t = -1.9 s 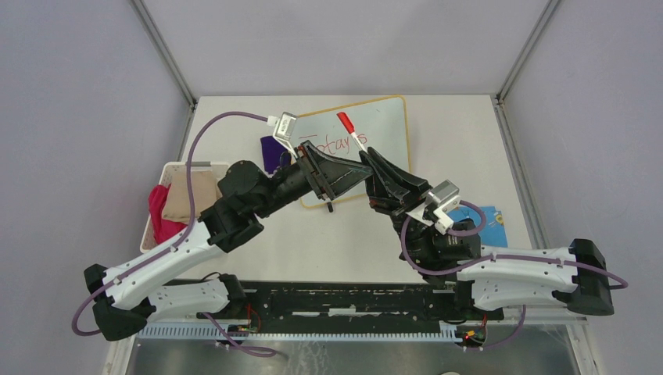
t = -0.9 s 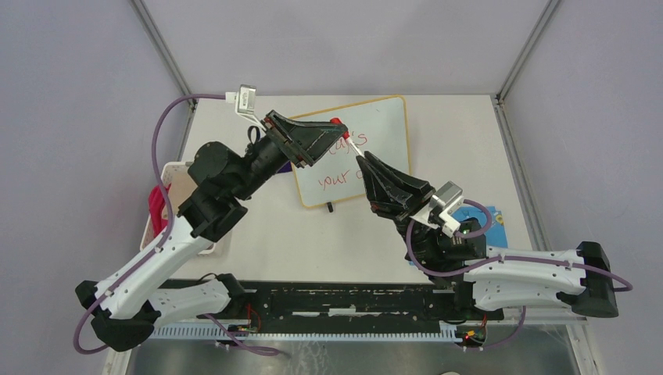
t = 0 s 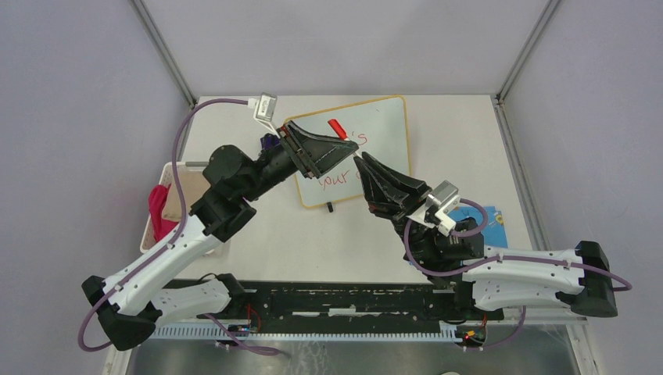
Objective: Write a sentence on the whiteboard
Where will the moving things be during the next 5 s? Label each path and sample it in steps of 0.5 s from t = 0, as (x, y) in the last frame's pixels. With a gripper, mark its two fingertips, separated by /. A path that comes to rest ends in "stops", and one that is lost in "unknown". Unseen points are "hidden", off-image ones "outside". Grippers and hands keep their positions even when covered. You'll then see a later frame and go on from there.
red-capped white marker: (355, 151) (360, 150) (361, 149) (359, 150) (357, 151) (356, 151) (344, 154) (325, 158) (310, 177) (295, 212) (285, 225)
robot's left gripper: (351, 140)/(357, 143) (338, 128)/(342, 130) (348, 127)/(349, 128) (353, 130)/(353, 130) (357, 139)/(358, 141) (356, 145)/(356, 146) (355, 145)/(355, 145) (337, 149)/(337, 149) (305, 191)/(305, 191) (294, 213)/(294, 213) (283, 218)/(283, 218)
robot's right gripper: (358, 155)/(361, 153) (365, 154)/(368, 152) (364, 154)/(367, 152) (364, 154)/(367, 152) (360, 155)/(363, 153) (360, 156)/(363, 153) (359, 156)/(362, 154) (360, 177)/(377, 161) (354, 204)/(368, 189) (337, 217)/(346, 203) (353, 202)/(366, 191)

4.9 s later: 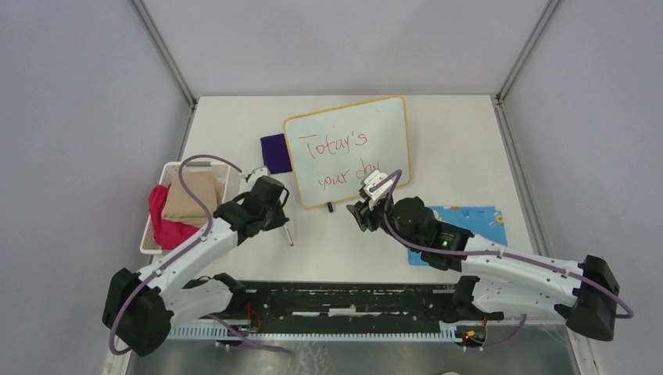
robot's left gripper: (282, 218)/(282, 218) (285, 218)/(285, 218) (284, 209)/(284, 209) (283, 211)/(285, 210) (281, 212)/(287, 211) (283, 215)/(296, 213) (293, 222)/(303, 222) (287, 222)/(292, 221) (283, 220)/(284, 219) (277, 218)/(287, 216) (268, 213)/(288, 208)
robot's right gripper: (348, 205)/(360, 194) (365, 202)/(378, 193) (372, 200)/(385, 191) (374, 199)/(387, 191) stops

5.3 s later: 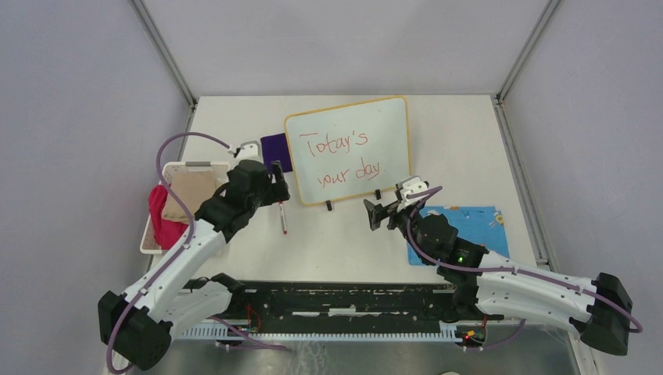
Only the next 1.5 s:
robot's left gripper: (257, 191)/(285, 186) (254, 141)/(284, 135) (268, 140)/(300, 141) (279, 146)/(311, 150)
robot's right gripper: (365, 199)/(395, 184) (375, 168)/(410, 162) (411, 160)/(443, 165) (419, 166)/(453, 167)

